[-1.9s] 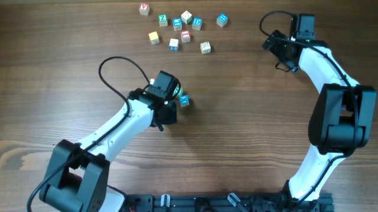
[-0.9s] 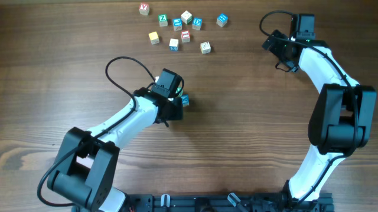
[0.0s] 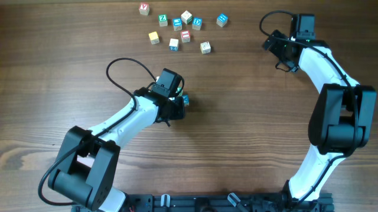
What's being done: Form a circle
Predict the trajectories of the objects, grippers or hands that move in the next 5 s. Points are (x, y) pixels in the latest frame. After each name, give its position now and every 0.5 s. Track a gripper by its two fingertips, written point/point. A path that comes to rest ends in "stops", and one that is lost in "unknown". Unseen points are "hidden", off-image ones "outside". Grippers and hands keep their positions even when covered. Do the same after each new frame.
robot's left gripper: (173, 113)/(181, 112) (173, 112)/(181, 111) (172, 111)/(183, 110) (164, 84)/(179, 82) (162, 87)/(173, 86) (157, 77)/(159, 77) (159, 82)/(161, 82) (159, 86)/(161, 86) (161, 87)/(163, 86) (161, 91)/(162, 90) (173, 75)/(173, 75)

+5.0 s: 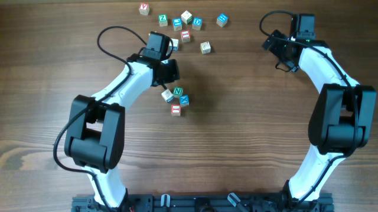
robot's left gripper: (173, 75)/(173, 75) (181, 79)/(181, 79) (177, 83)/(177, 83) (176, 85)/(177, 85) (167, 75)/(173, 74) (168, 113)/(180, 113) (172, 113)/(181, 113) (170, 112)/(183, 112) (154, 75)/(161, 74) (156, 88)/(160, 86) (156, 91)/(161, 90)

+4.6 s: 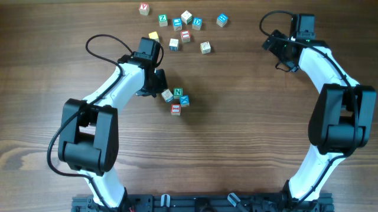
robot's left gripper: (155, 90)/(159, 88) (156, 92)/(161, 91) (157, 94)/(161, 93) (157, 94)/(161, 93) (158, 96)/(162, 95) (143, 31)/(143, 31) (162, 28)/(171, 25) (159, 43)/(169, 41) (163, 103)/(163, 102) (159, 101)/(160, 101) (160, 101)/(161, 101)

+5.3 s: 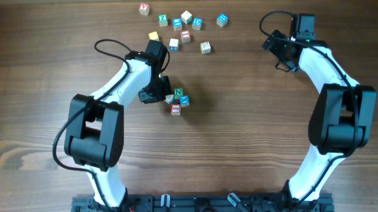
robot's left gripper: (160, 100)/(162, 100) (157, 97)/(158, 97) (165, 105)/(165, 105) (165, 110)/(165, 109) (170, 112)/(170, 112) (173, 113)/(173, 113) (159, 70)/(159, 70) (170, 18)/(170, 18) (172, 35)/(183, 33) (169, 40)/(181, 39) (170, 42)/(179, 42)

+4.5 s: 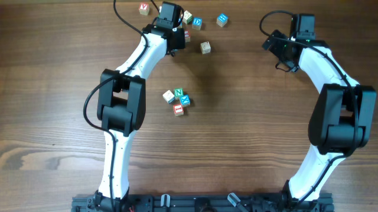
white block with blue side: hidden hidden hidden (138, 95) (151, 117) hidden hidden hidden hidden hidden hidden
robot's left gripper: (170, 40)/(180, 39) (171, 42)/(178, 42) (158, 30)/(164, 30) (133, 88)/(140, 88) (146, 114)/(151, 114) (151, 114)/(166, 116) (152, 117)/(162, 118) (157, 111)/(165, 112) (160, 109)/(168, 111) (161, 109)/(168, 112) (164, 109)/(172, 111)

